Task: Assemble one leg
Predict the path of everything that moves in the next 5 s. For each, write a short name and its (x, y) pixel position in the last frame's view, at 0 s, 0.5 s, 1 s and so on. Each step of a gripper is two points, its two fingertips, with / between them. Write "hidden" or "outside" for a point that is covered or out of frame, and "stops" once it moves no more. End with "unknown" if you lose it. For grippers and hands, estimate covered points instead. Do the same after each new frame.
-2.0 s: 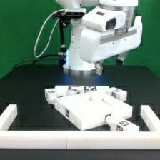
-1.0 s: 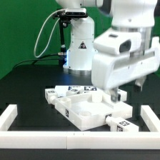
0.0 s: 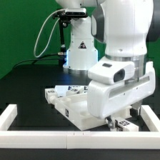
white table leg with tags: (122, 126) (122, 126) (129, 110) (84, 76) (79, 76) (54, 104) (41, 112) (39, 114) (35, 117) stops
gripper: (115, 130)/(132, 120) (117, 133)/(129, 126) (123, 113)/(131, 109) (77, 79)/(86, 76) (73, 79)/(82, 77) (48, 108)/(57, 104) (35, 116)/(44, 112) (32, 118)/(41, 114) (30, 120)/(39, 117) (29, 104)/(52, 97) (53, 112)/(74, 105)

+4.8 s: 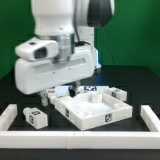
white square tabletop: (93, 109) (93, 109) (93, 111) (93, 112) (101, 115) (109, 118) (117, 120) stops
white table leg with tags: (75, 93) hidden hidden hidden hidden hidden (71, 92) stops
gripper: (47, 104)/(69, 97) (52, 119)/(71, 112) (59, 117)/(66, 114) (66, 115)/(67, 115) (84, 122)/(86, 122) (83, 123)/(85, 123) (79, 100)/(103, 100) (90, 89)/(114, 88) (112, 88)/(132, 86) (113, 85)/(132, 83) (116, 82)/(134, 80)

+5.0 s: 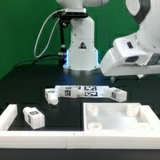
white table leg with tags: (116, 94) (116, 94) (116, 94) (116, 88) (115, 82) (116, 78) (121, 71) (126, 68) (131, 74) (136, 80) (146, 102)
gripper: (116, 82)/(134, 80) (115, 88)/(134, 88) (108, 93)/(126, 94) (110, 95)/(124, 95) (113, 92)/(122, 93) (112, 79)/(122, 79) (120, 67)/(131, 67) (118, 64)/(130, 63) (128, 70)/(141, 69) (129, 77)/(142, 76) (140, 94)/(153, 94)

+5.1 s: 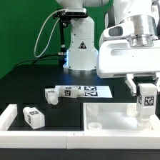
white table leg with tags: (146, 104) (144, 105) (145, 109) (146, 113) (146, 113) (146, 114) (146, 114) (143, 113) (142, 113) (145, 114) (146, 114)
gripper: (139, 95)/(152, 94) (136, 96)/(149, 95) (139, 100)/(151, 99) (139, 105)/(151, 104) (134, 105)/(156, 104) (138, 105)/outside (126, 105)/(155, 103) (135, 105)/(148, 105) (137, 105)/(150, 107) (142, 105)/(149, 109) (135, 104)/(156, 110)

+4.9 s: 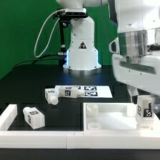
gripper: (139, 104)/(151, 110) (133, 106)/outside (136, 107)/outside (141, 107)/(156, 108) (144, 107)/(152, 110) (145, 107)/(153, 111) (130, 107)/(157, 111) (132, 107)/outside (141, 107)/(154, 109) (147, 108)/(153, 111) (146, 107)/(154, 113)

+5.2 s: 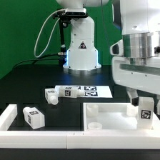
gripper: (138, 106)/(157, 113) (134, 108)/outside (138, 108)/(157, 109) (139, 108)/(150, 111) (146, 106)/(148, 111) (138, 105)/(157, 113) (136, 107)/outside (137, 108)/outside (141, 108)/(153, 111) (148, 108)/(151, 113) (149, 108)/(149, 114)

